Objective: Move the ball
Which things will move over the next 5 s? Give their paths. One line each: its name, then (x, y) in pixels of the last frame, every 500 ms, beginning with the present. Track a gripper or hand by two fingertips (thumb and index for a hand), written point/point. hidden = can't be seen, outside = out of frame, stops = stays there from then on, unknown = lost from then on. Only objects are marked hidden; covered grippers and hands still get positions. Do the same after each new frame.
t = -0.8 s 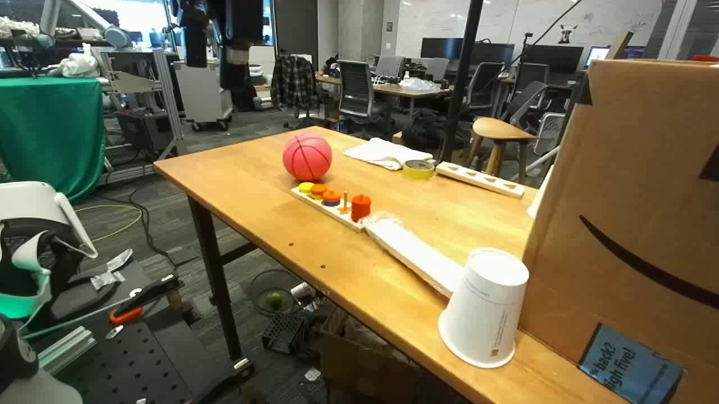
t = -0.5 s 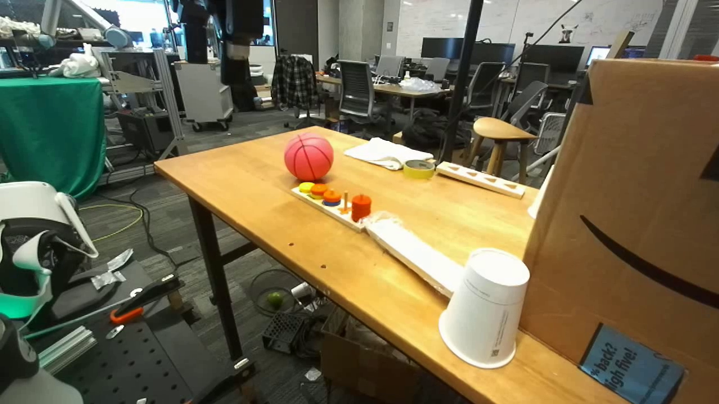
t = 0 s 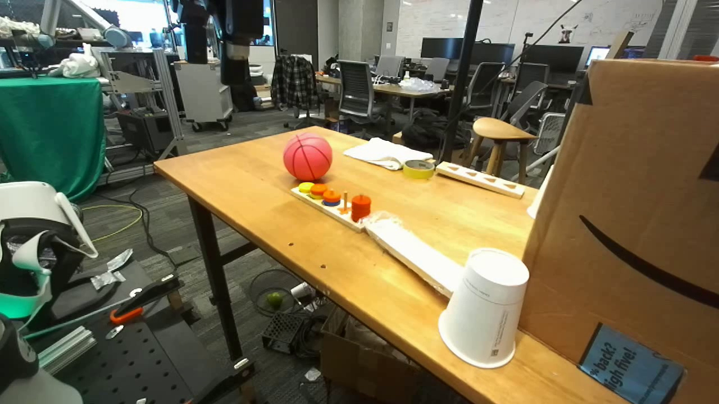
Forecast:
pink basketball: (308, 157) (308, 157) (308, 157) (308, 157) (308, 157) (308, 157) (308, 157) (308, 157) (308, 157) (309, 157) (335, 163)
human hand: outside outside outside outside outside (12, 172)/(39, 165) (51, 183)/(79, 175) (68, 200)/(95, 191) (59, 217)/(85, 211) (36, 234)/(60, 233) outside
gripper: (235, 85)/(200, 66) (235, 85)/(200, 66) (234, 89)/(199, 70) (229, 94)/(195, 75) (228, 78)/(197, 54) (228, 84)/(202, 55) (233, 84)/(205, 57) (242, 98)/(213, 76) (269, 118)/(241, 100) (279, 139)/(252, 119) (335, 143)/(309, 122)

